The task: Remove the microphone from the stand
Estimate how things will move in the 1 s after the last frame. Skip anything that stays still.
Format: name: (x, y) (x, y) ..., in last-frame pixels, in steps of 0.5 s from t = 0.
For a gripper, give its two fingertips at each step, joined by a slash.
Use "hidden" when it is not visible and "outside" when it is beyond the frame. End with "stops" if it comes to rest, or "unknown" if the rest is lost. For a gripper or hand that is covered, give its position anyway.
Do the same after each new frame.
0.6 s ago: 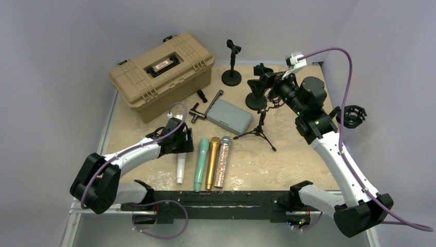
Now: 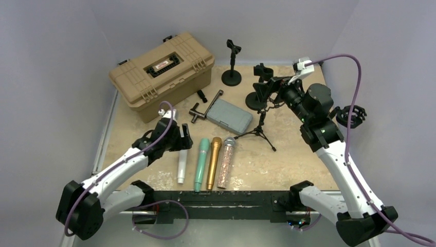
robot's left gripper: (176, 144)/(191, 142) (170, 127)/(187, 127) (150, 119)/(167, 121)
robot's right gripper: (254, 83)/(275, 78) (272, 84)/(296, 80) (298, 98)/(324, 93)

